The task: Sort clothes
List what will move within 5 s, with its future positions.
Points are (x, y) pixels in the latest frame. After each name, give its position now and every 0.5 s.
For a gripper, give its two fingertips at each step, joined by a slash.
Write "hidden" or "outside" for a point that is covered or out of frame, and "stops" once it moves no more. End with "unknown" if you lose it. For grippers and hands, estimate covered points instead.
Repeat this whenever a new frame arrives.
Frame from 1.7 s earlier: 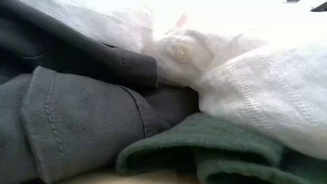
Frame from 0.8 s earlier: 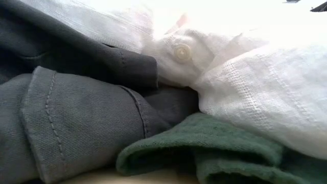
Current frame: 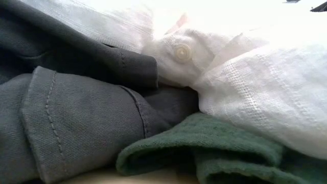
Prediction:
white button-up shirt: (220, 64) (220, 64) (220, 64) (220, 64) (220, 64) (220, 64) (229, 58) (246, 49) (255, 43) hidden (231, 40)
right gripper: (310, 11)/(313, 10) (310, 11)/(313, 10) (310, 11)/(313, 10) (308, 18)/(305, 15) outside outside outside outside outside outside outside

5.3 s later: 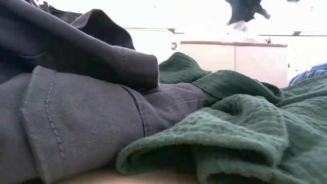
green textured garment: (235, 128) (235, 128) (235, 128) (214, 88) (194, 49) (181, 22) (145, 28) (133, 36) (148, 51) (151, 54) (151, 54)
dark gray trousers: (79, 92) (79, 92) (79, 92) (83, 89) (87, 86) (88, 94) stops
right gripper: (231, 28)/(228, 24) (225, 30)/(215, 20) outside outside outside outside outside (121, 28)/(117, 24) (132, 44)/(126, 38) (154, 48)/(149, 42) (184, 59)/(177, 53)

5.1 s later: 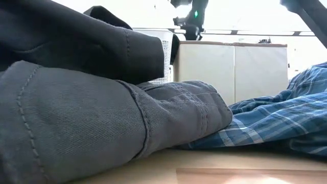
green textured garment: (151, 54) (151, 54) (148, 61) hidden hidden hidden hidden hidden hidden hidden hidden
blue plaid garment: (273, 118) (273, 118) (273, 118) (273, 118) (273, 118) (273, 118) (273, 118) (273, 118) (273, 119) (273, 121) (274, 103)
right gripper: (190, 61)/(183, 56) (186, 74)/(184, 72) (168, 40)/(165, 37) (162, 38)/(158, 34) (156, 35)/(152, 32) (151, 34)/(147, 30) outside outside outside (322, 120)/(318, 118) outside

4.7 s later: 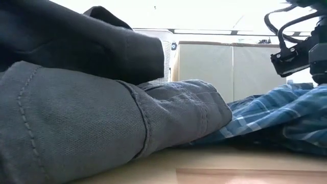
blue plaid garment: (274, 120) (273, 92) (183, 37) (135, 26) hidden hidden hidden hidden hidden hidden hidden
dark gray trousers: (88, 94) (87, 94) (89, 98) (89, 100) (89, 100) (89, 100) (89, 100) (89, 98) (91, 87) (158, 29) (189, 12)
right gripper: (323, 115)/(319, 112) outside outside (143, 33)/(140, 31) (132, 45)/(127, 40) outside outside (66, 49)/(61, 46) outside outside outside

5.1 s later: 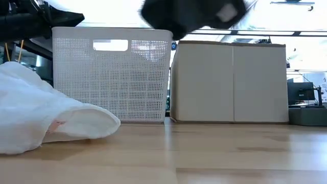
dark gray trousers: (192, 13) (107, 18) (122, 27) (125, 42) (117, 58) (115, 64) (115, 64) (115, 64) (115, 64) (115, 64) hidden
white garment with pink label: (45, 113) (45, 113) (45, 113) (45, 113) (45, 113) (45, 113) (45, 113) (45, 113) (45, 113) (100, 110) (138, 92)
right gripper: outside outside outside (136, 31)/(133, 29) (133, 54)/(128, 50) (141, 60)/(130, 54) (142, 21)/(131, 7) outside (18, 82)/(8, 72) (106, 102)/(101, 100) outside

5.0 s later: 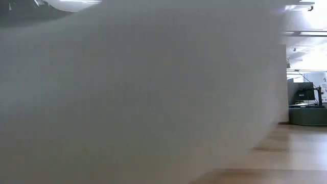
white garment with pink label: (138, 92) (194, 57) (249, 21) (250, 24) (252, 31) hidden hidden hidden hidden hidden hidden
plain white cloth: hidden hidden (84, 134) (84, 134) (84, 134) (84, 134) (84, 134) (84, 134) (84, 134) (84, 134) (80, 128)
right gripper: outside outside outside outside outside (221, 61)/(217, 59) (232, 74)/(222, 67) outside outside outside outside

